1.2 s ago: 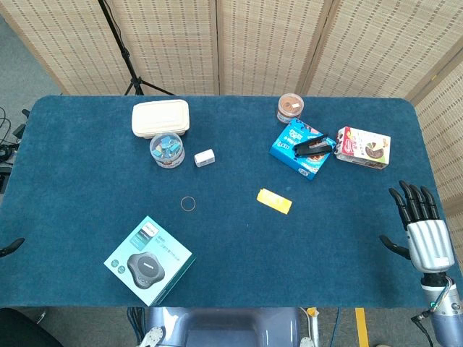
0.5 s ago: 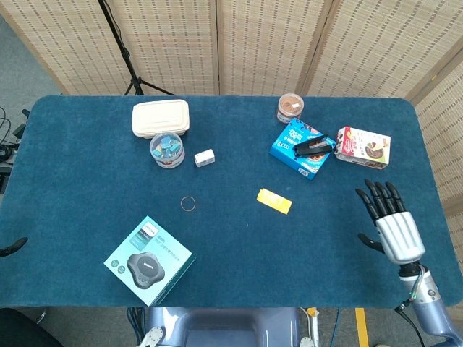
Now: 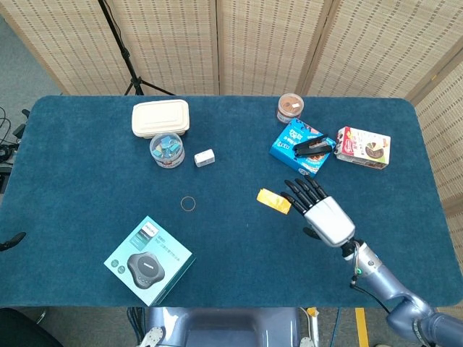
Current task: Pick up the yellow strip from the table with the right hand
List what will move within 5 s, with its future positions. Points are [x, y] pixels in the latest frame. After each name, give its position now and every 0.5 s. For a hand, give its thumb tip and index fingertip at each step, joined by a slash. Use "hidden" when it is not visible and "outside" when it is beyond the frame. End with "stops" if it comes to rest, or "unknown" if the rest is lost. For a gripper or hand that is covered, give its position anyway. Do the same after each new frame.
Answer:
right robot hand: [304, 229]/[281, 193] [283, 215]/[258, 189] [282, 209]/[259, 189] [279, 207]/[256, 190] [278, 206]/[254, 189] [277, 203]/[253, 184] [277, 204]/[254, 186] [279, 207]/[255, 190] [283, 207]/[260, 190] [281, 202]/[258, 181] [277, 201]/[257, 184]

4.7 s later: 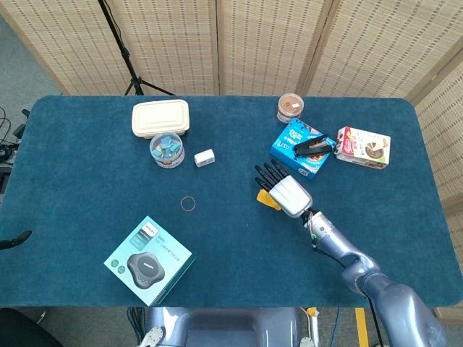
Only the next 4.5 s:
yellow strip: [272, 200] [273, 200] [273, 200] [273, 200] [272, 200] [270, 200] [256, 189] [252, 179] [290, 180] [330, 183]
left robot hand: [32, 231]/[0, 175] [32, 231]/[0, 175] [32, 231]/[0, 175] [33, 231]/[0, 175] [33, 232]/[0, 175] [33, 233]/[0, 175] [34, 233]/[0, 176] [35, 234]/[3, 176] [37, 238]/[14, 179] [36, 244]/[14, 186]
right robot hand: [278, 200]/[255, 179] [276, 202]/[258, 187] [274, 202]/[260, 194] [273, 202]/[263, 197] [273, 201]/[265, 196] [269, 198]/[260, 194] [252, 187]/[240, 180] [249, 177]/[235, 162] [290, 176]/[275, 138] [331, 177]/[331, 129]

